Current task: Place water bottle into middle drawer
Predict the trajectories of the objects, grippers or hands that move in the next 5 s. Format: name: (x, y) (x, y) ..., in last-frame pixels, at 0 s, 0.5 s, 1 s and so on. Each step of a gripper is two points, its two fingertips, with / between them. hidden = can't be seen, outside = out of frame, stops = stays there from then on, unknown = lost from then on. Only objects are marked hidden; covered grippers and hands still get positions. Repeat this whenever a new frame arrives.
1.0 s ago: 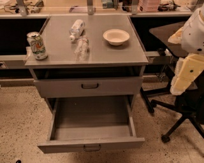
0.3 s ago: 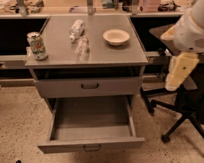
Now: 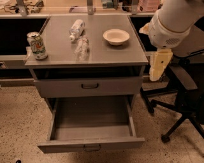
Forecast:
robot gripper: (140, 31)/(154, 80) (123, 26)/(143, 74) (109, 23)/(135, 65) (97, 20)/(127, 55) (83, 26)/(118, 52) (70, 37)/(108, 52) (61, 45)/(100, 52) (63, 48)/(97, 51) (70, 51)/(89, 53) (73, 53)/(87, 55) (74, 53)/(88, 56)

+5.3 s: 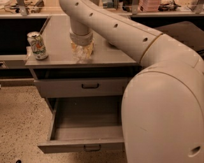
clear plastic water bottle: (84, 48) (94, 57) (97, 62) (97, 65) (92, 81) (90, 97) (91, 99) (99, 115) (104, 125) (102, 127) (99, 131)
robot gripper: (75, 52)/(88, 57) (84, 55)/(95, 65) (87, 57)/(96, 70) (87, 59)/(95, 72) (83, 75)/(88, 86) (81, 90)/(84, 101) (83, 93)/(84, 103) (92, 109)/(93, 118) (97, 120)/(98, 129) (95, 122)/(96, 131) (95, 117)/(97, 135)

